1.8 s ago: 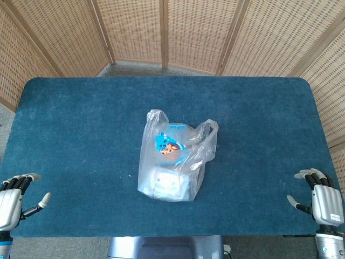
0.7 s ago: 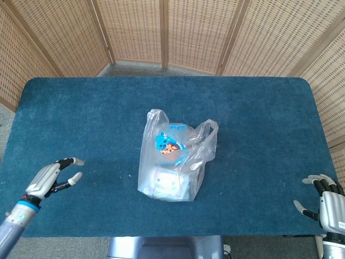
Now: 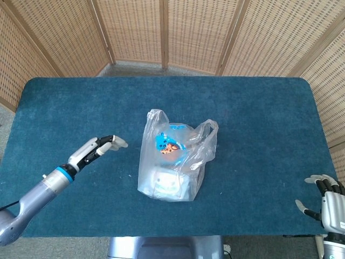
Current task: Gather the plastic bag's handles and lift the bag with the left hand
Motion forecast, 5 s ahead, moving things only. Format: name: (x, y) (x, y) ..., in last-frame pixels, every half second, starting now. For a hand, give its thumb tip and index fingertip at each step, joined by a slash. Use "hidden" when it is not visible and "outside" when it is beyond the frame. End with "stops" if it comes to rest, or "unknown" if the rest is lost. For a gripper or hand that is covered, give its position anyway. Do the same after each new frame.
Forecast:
left hand: (111, 144)/(123, 145) (132, 132)/(148, 137) (144, 127)/(161, 134) (139, 134)/(157, 139) (141, 140)/(162, 144) (156, 136)/(176, 141) (172, 133)/(192, 139) (179, 120)/(204, 130) (158, 105)/(191, 115) (129, 98)/(167, 107) (120, 101)/(160, 111)
right hand: (296, 201)/(305, 180) (301, 203)/(312, 182) (305, 204)/(316, 183) (305, 205)/(317, 184) (305, 206)/(317, 185) (309, 208)/(321, 187) (309, 208)/(323, 187) (310, 209)/(324, 188) (309, 208)/(322, 187) (302, 200)/(313, 178) (281, 177)/(289, 153)

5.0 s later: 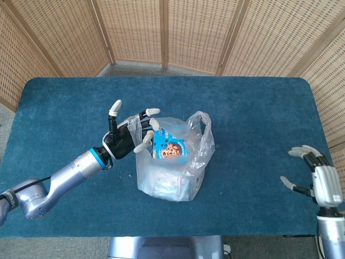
translucent plastic bag with groceries: (175, 157) (176, 158) (180, 159) (183, 161) (182, 161) (182, 161) (182, 162) (181, 163) (179, 163) stops
left hand: (120, 101)/(160, 111) (126, 107)/(165, 118) (136, 112)/(176, 125) (147, 115)/(186, 130) (152, 114)/(190, 129) (150, 115)/(189, 131) (151, 114)/(190, 131) (155, 113)/(194, 130) (157, 113)/(195, 130) (153, 111)/(192, 128) (144, 110)/(183, 126)
right hand: (281, 177)/(289, 153) (260, 161)/(264, 137) (242, 155)/(245, 130) (226, 150)/(228, 124) (215, 153)/(216, 125) (214, 153)/(212, 123) (214, 153)/(208, 122) (210, 154)/(200, 121) (206, 153)/(196, 117) (203, 150)/(197, 114) (204, 138)/(207, 107)

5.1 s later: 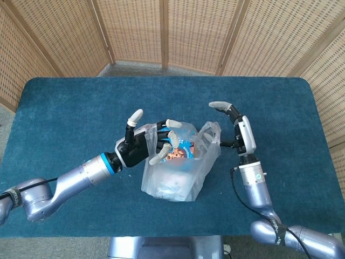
left hand: (142, 110)/(181, 125) (136, 113)/(173, 127) (135, 116)/(170, 128) (141, 119)/(174, 129) (145, 117)/(178, 126) (154, 116)/(185, 125) (163, 116)/(193, 125) (165, 117)/(194, 125) (170, 122)/(198, 130) (175, 125)/(203, 134) (183, 126)/(210, 137)
right hand: (204, 135)/(210, 105) (216, 131)/(221, 100) (223, 128)/(228, 96) (224, 125)/(229, 93) (221, 122)/(224, 91) (217, 122)/(220, 92) (216, 121)/(219, 92) (217, 123)/(220, 93) (215, 125)/(218, 95) (213, 127)/(215, 97) (209, 130)/(212, 99)

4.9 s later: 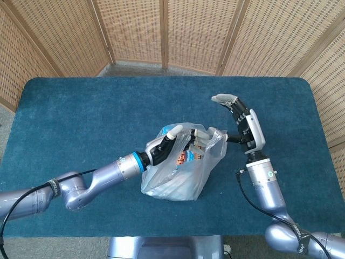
left hand: (182, 126)/(209, 137) (190, 127)/(218, 137) (196, 131)/(221, 144) (195, 130)/(216, 145) (194, 128)/(211, 146) (188, 124)/(206, 144) (186, 123)/(205, 144) (187, 123)/(205, 144) (192, 127)/(208, 147) (190, 126)/(207, 146) (182, 121)/(202, 141)
right hand: (210, 129)/(212, 98) (206, 133)/(209, 101) (208, 127)/(211, 97) (206, 127)/(210, 97) (205, 127)/(210, 98) (208, 126)/(215, 96) (213, 125)/(222, 92) (213, 126)/(223, 92) (210, 126)/(219, 92) stops

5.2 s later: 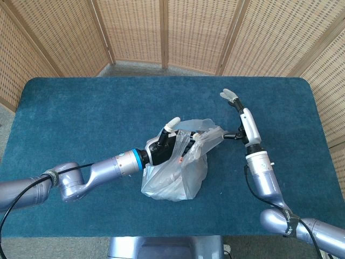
translucent plastic bag with groceries: (178, 159) (178, 160) (178, 161) (177, 161) (179, 161) (181, 162) (183, 157) (180, 157) (177, 156) (177, 150) (176, 144)
left hand: (179, 118)/(201, 139) (179, 119)/(200, 140) (176, 118)/(197, 139) (171, 117)/(193, 138) (180, 124)/(199, 144) (190, 128)/(206, 148) (192, 116)/(213, 139) (183, 106)/(208, 126) (174, 99)/(196, 117) (165, 92)/(186, 109) (159, 86)/(180, 104)
right hand: (208, 129)/(220, 94) (213, 135)/(226, 95) (221, 140)/(233, 99) (227, 147)/(237, 105) (234, 150)/(245, 108) (240, 148)/(254, 107) (244, 146)/(258, 106) (245, 148)/(259, 107) (250, 151)/(264, 110) (257, 158)/(271, 119) (264, 169)/(273, 132)

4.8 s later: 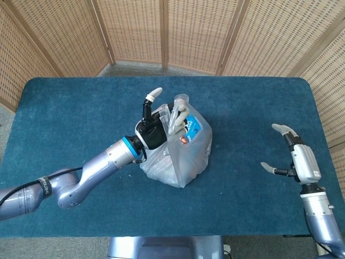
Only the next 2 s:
translucent plastic bag with groceries: (178, 145) (174, 143) (172, 138) (175, 133) (177, 134)
left hand: (161, 89)/(182, 107) (156, 81)/(177, 100) (153, 73)/(174, 93) (160, 71)/(173, 91) (171, 77)/(171, 94)
right hand: (261, 163)/(272, 125) (267, 179)/(275, 143) (272, 192)/(277, 158) (274, 197)/(281, 163) (276, 197)/(283, 163)

